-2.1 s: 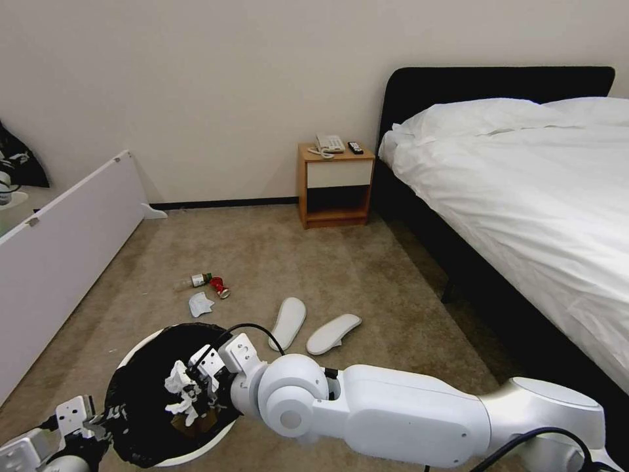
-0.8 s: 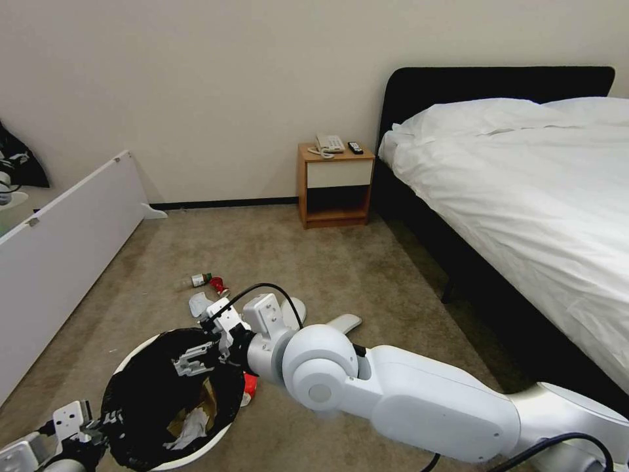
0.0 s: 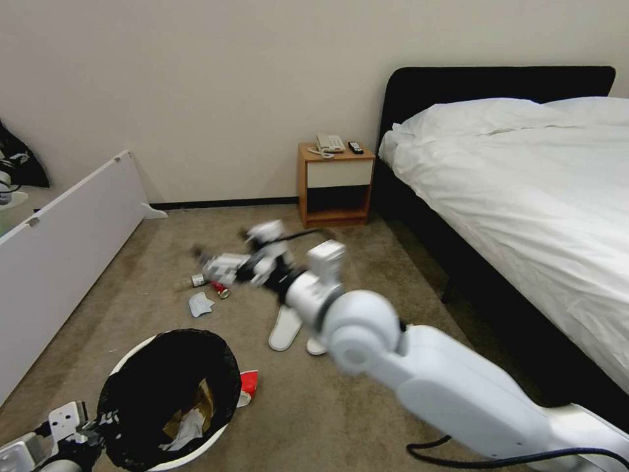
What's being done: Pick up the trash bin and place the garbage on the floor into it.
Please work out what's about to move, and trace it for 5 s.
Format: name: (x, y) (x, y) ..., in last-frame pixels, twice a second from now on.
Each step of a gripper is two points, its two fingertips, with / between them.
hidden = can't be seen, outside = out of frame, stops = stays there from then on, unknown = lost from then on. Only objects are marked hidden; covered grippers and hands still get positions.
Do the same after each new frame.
red and white paper wrapper: (238, 387) (237, 388) (237, 388) (237, 388) (237, 388) (239, 388) (251, 385) (266, 382) (281, 380) (297, 379) (306, 378)
white slipper: (334, 334) (334, 334) (334, 334) (334, 334) (334, 334) (337, 335) (350, 336) (368, 339) (385, 343) (402, 347) (413, 350)
robot's right gripper: (255, 217)/(208, 230) (435, 121)/(393, 112) (550, 193)/(486, 194) (557, 281)/(488, 282) (523, 308)/(461, 308) (509, 307)/(450, 309) stops

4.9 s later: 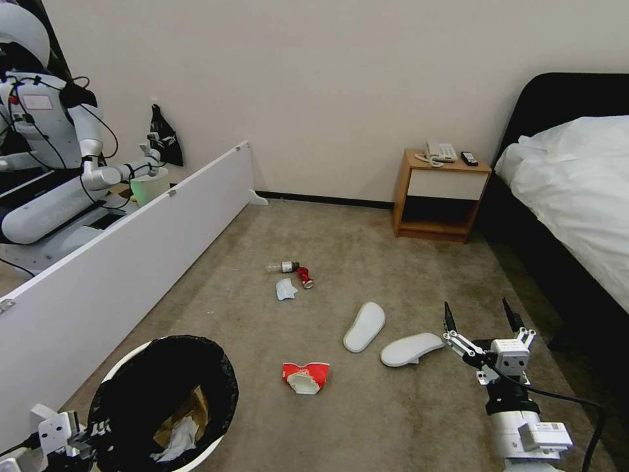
crumpled white tissue: (178, 439) (178, 439) (179, 439) (180, 440) (180, 439) (179, 439) (176, 440) (175, 442) (174, 445) (173, 449) (173, 452)
red and white paper wrapper: (306, 378) (306, 378) (309, 378) (310, 382) (310, 397) (310, 409) stops
white slipper: (413, 350) (413, 350) (416, 351) (418, 355) (423, 368) (427, 379) stops
robot's left gripper: (106, 416)/(108, 415) (107, 415)/(108, 415) (108, 416)/(110, 415) (108, 416)/(109, 416) (109, 416)/(110, 415) (109, 416)/(111, 415) (105, 417)/(106, 416) (99, 420)/(101, 419) (101, 421)/(102, 421) (100, 425)/(101, 424) (101, 428)/(103, 428)
robot's right gripper: (506, 305)/(448, 307) (506, 304)/(448, 307) (505, 304)/(448, 307) (506, 305)/(448, 309) (505, 305)/(448, 309) (499, 303)/(443, 307) (476, 289)/(426, 300) (380, 313)/(343, 327) (328, 376)/(300, 406) (327, 394)/(303, 425) (329, 383)/(307, 412)

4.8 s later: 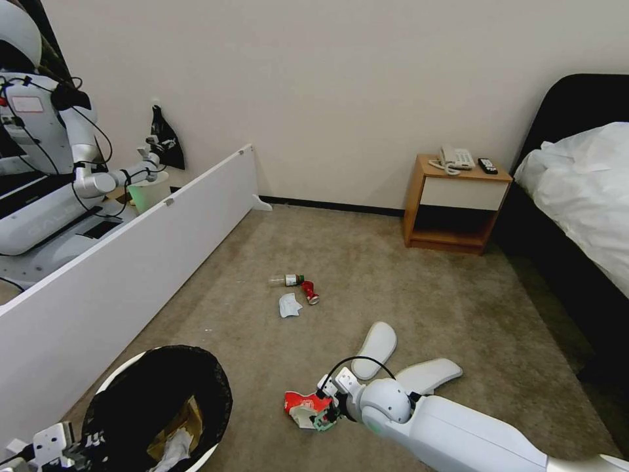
white trash bin with black liner: (157, 414) (158, 415) (159, 416) (160, 417) (162, 417) (166, 416) (168, 407) (168, 395) (170, 391) (171, 387) (173, 385)
crumpled white tissue: (173, 451) (174, 452) (175, 453) (176, 454) (178, 454) (182, 453) (186, 440) (191, 424) (193, 420) (195, 416) (195, 414)
red and white paper wrapper: (310, 409) (310, 409) (307, 408) (304, 407) (305, 405) (308, 401) (305, 341) (300, 267) (230, 269) (157, 317) (157, 359)
robot's left gripper: (100, 428)/(102, 428) (101, 430)/(103, 429) (101, 431)/(103, 430) (104, 432)/(105, 431) (106, 432)/(107, 432) (111, 430)/(112, 429) (116, 416)/(117, 416) (116, 407)/(117, 406) (120, 399)/(121, 399) (122, 397)/(123, 396) (124, 395)/(125, 394)
robot's right gripper: (334, 389)/(312, 418) (313, 381)/(291, 410) (314, 394)/(294, 423) (321, 403)/(302, 430) (316, 409)/(309, 419) (316, 413)/(316, 413) (325, 352)/(325, 352) (301, 279)/(301, 279) (228, 278)/(228, 279) (167, 344)/(167, 344) (170, 388)/(169, 388)

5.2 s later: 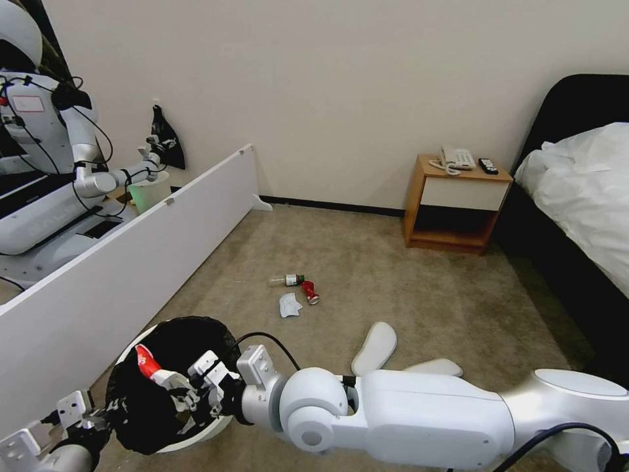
white trash bin with black liner: (174, 384) (176, 386) (177, 389) (178, 390) (175, 392) (171, 394) (167, 395) (166, 397) (172, 398) (176, 399) (178, 400)
crumpled white tissue: (196, 414) (198, 416) (198, 419) (198, 422) (194, 424) (189, 426) (184, 427) (183, 430) (188, 433) (191, 433) (194, 435)
red and white paper wrapper: (162, 373) (185, 374) (190, 380) (182, 405) (172, 418) (169, 417) (165, 417) (166, 417) (173, 416) (176, 417) (179, 418)
robot's left gripper: (125, 395)/(127, 394) (127, 396)/(128, 396) (128, 399)/(129, 398) (129, 400)/(130, 399) (129, 402)/(130, 401) (124, 403)/(125, 403) (111, 405)/(113, 404) (109, 405)/(111, 405) (118, 402)/(120, 402) stops
robot's right gripper: (175, 395)/(175, 395) (198, 391)/(198, 391) (213, 377)/(200, 391) (224, 362)/(189, 397) (226, 346)/(187, 382) (256, 273)/(213, 301) (391, 161)/(347, 165) (562, 156)/(497, 157) (517, 252)/(457, 257) (500, 272)/(443, 278) (501, 276)/(444, 282)

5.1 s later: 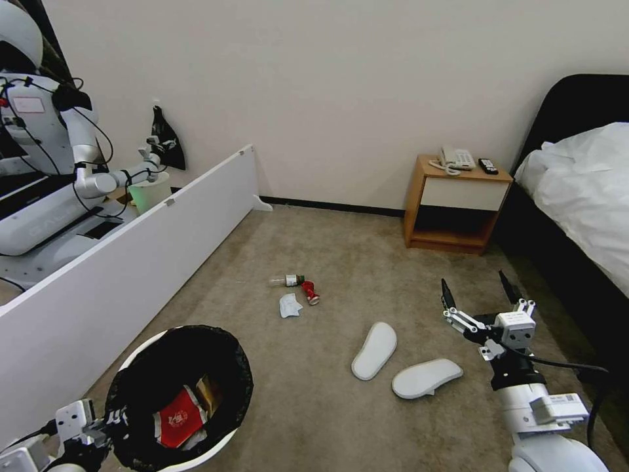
white trash bin with black liner: (179, 400) (177, 401) (176, 401) (167, 403) (165, 404) (165, 403) (165, 404) (165, 405) (165, 407) stops
crumpled white tissue: (195, 436) (193, 436) (192, 437) (184, 441) (181, 442) (182, 442) (183, 442) (183, 443) (183, 445) (182, 448) (180, 453)
red and white paper wrapper: (180, 418) (178, 419) (177, 419) (170, 422) (167, 424) (168, 423) (169, 424) (169, 426) (169, 428) (168, 431) (166, 435)
white slipper: (427, 379) (409, 372) (405, 371) (405, 372) (410, 394) (417, 419) (419, 424) stops
robot's left gripper: (123, 403)/(124, 402) (123, 405)/(124, 404) (121, 405)/(122, 404) (111, 408)/(112, 408) (108, 411)/(110, 410) (110, 410)/(111, 409) (109, 411)/(111, 410) (107, 413)/(109, 413) (110, 415)/(111, 415) (113, 418)/(114, 417) (111, 421)/(112, 420)
robot's right gripper: (501, 276)/(444, 282) (505, 277)/(447, 284) (506, 277)/(448, 283) (503, 280)/(446, 287) (503, 281)/(446, 288) (502, 281)/(446, 288) (506, 283)/(450, 288) (530, 340)/(481, 325) (513, 398)/(468, 375) (501, 436)/(458, 411) (470, 455)/(433, 429)

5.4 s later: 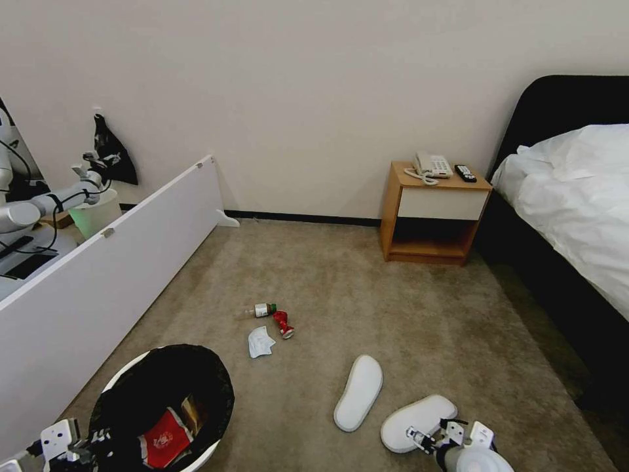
white trash bin with black liner: (162, 413) (163, 413) (163, 413) (164, 413) (165, 414) (166, 415) (169, 412) (173, 406) (178, 401) (184, 399) (189, 400)
crumpled white tissue: (179, 456) (180, 456) (180, 456) (181, 457) (182, 457) (183, 458) (187, 453) (193, 446) (199, 438) (205, 436) (208, 438)
red and white paper wrapper: (165, 439) (166, 439) (167, 439) (167, 440) (169, 441) (170, 442) (174, 437) (179, 429) (185, 420) (191, 418) (194, 419)
white slipper: (419, 424) (419, 424) (419, 424) (418, 422) (416, 419) (414, 415) (409, 376) (403, 313) (397, 250) (323, 202) (252, 180)
robot's left gripper: (107, 425)/(109, 424) (108, 426)/(109, 425) (108, 426)/(109, 425) (109, 426)/(110, 426) (112, 427)/(113, 426) (112, 428)/(113, 427) (113, 429)/(114, 428) (121, 422)/(122, 422) (123, 408)/(125, 408) (133, 402)/(134, 401) (136, 401)/(137, 401)
robot's right gripper: (441, 459)/(408, 433) (428, 445)/(397, 420) (431, 440)/(400, 416) (431, 439)/(401, 414) (428, 436)/(398, 412) (413, 426)/(396, 413) (409, 419)/(408, 418) (432, 379)/(431, 378) (407, 285)/(406, 285) (310, 226)/(309, 226) (225, 236)/(224, 238)

